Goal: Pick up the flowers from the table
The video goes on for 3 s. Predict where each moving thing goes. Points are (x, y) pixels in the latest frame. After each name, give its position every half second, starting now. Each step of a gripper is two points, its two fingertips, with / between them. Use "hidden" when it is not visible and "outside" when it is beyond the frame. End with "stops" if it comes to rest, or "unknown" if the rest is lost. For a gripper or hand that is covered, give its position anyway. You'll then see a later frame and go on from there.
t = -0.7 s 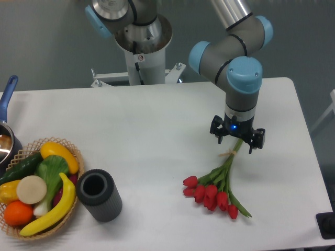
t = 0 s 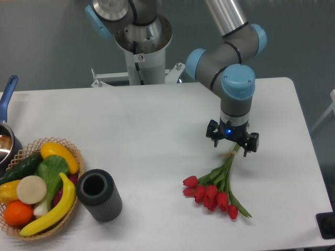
bunch of red tulips: (218, 184) (218, 184) (218, 184) (218, 184) (217, 184) (223, 182) (227, 180)
gripper: (244, 154)/(217, 145) (238, 166)/(212, 157) (237, 168)/(212, 158) (236, 168)/(213, 159) (223, 168)/(221, 167) (230, 163)/(230, 163) (239, 159)/(239, 159)

